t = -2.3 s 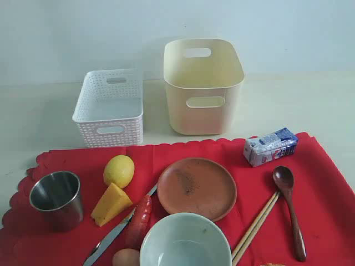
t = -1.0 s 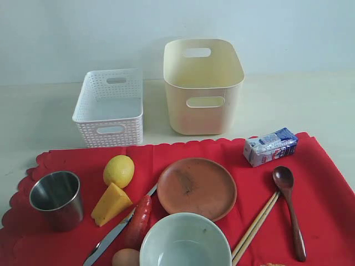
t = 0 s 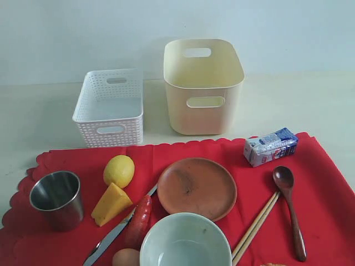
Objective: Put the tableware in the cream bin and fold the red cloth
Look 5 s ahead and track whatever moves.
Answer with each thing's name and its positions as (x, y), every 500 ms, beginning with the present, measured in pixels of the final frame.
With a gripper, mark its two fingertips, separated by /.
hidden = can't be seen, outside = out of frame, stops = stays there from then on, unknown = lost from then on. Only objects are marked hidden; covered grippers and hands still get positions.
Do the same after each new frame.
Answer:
blue and white milk carton: (271, 147) (271, 147) (271, 147) (271, 147) (271, 147) (271, 147) (271, 147) (271, 147) (270, 147) (198, 106) (115, 66)
robot's right gripper: outside outside outside outside outside (331, 90)/(340, 84) (297, 130)/(301, 98) (271, 157)/(259, 126) (269, 162)/(260, 141) (206, 100)/(207, 77) (86, 70)/(103, 51)

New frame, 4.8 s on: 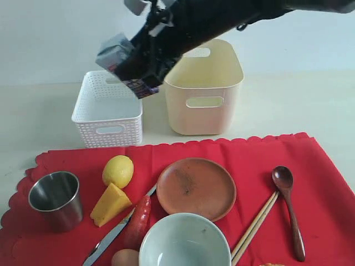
blue and white milk carton: (127, 66) (97, 65) (111, 86) (116, 96) (108, 85) (105, 105) (104, 114) stops
robot's right gripper: (115, 75)/(125, 52) (80, 64)/(103, 52) (99, 84)/(121, 76) (104, 96)/(125, 88) (93, 77)/(116, 68) (91, 103)/(120, 91) (72, 71)/(110, 59) (122, 63)/(135, 56) (235, 39)/(235, 39) (311, 77)/(311, 77) (303, 102)/(303, 102)

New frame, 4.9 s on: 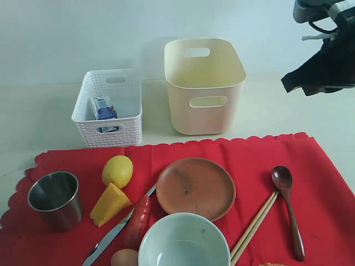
orange fried chicken piece: (272, 265) (272, 265) (272, 265) (272, 265) (272, 265) (272, 265) (257, 222) (207, 158) (135, 86) (117, 92) (115, 100)
robot's right gripper: (305, 91)/(305, 91) (298, 153)/(303, 152) (290, 181)/(313, 175) (275, 203)/(296, 197) (283, 220)/(302, 210) outside/(278, 251) outside/(268, 243) (195, 149)/(207, 131) (125, 90)/(142, 84) (89, 90)/(106, 85) (105, 99)/(121, 94)

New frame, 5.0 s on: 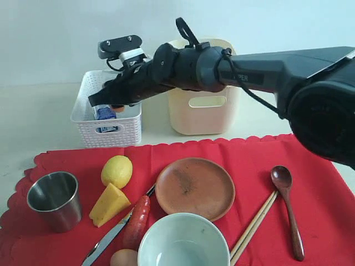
orange fried chicken piece: (115, 100) (118, 118) hidden hidden hidden hidden hidden hidden hidden hidden hidden
robot's right gripper: (105, 99)/(121, 94) (104, 109)/(124, 101) (105, 87)/(121, 81) (163, 74)/(163, 74) (202, 75)/(202, 75) (262, 87)/(262, 87) outside outside outside outside outside

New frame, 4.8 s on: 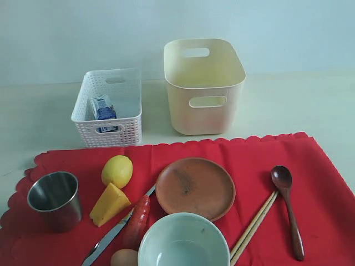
yellow lemon: (118, 172) (118, 172) (118, 172) (118, 172) (118, 172) (121, 173) (117, 114) (114, 79) (118, 90) (124, 103) (126, 109)
robot's left gripper: outside outside (41, 113)/(50, 115) (82, 122)/(103, 132) (99, 145)/(123, 156) (114, 171)/(137, 182) (119, 117)/(142, 127) (95, 76)/(120, 80) (116, 89)/(137, 91) (110, 98)/(135, 100) (95, 83)/(123, 86)

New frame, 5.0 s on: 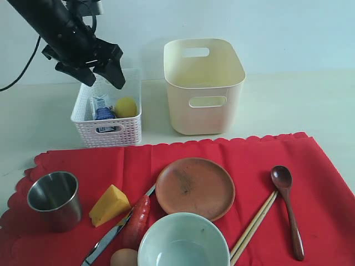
yellow cheese wedge: (110, 205) (110, 205) (110, 205) (110, 205) (110, 205) (109, 204) (110, 196) (112, 144) (112, 82) (114, 82) (121, 90)
robot's left gripper: (95, 83)/(123, 86) (83, 104)/(110, 111) (99, 142)/(116, 169) (104, 155)/(121, 184) (108, 170)/(124, 198) (108, 183)/(123, 210) (111, 190)/(120, 206) (119, 131)/(130, 147) (100, 60)/(116, 70) (110, 73)/(125, 79) (111, 78)/(127, 83)

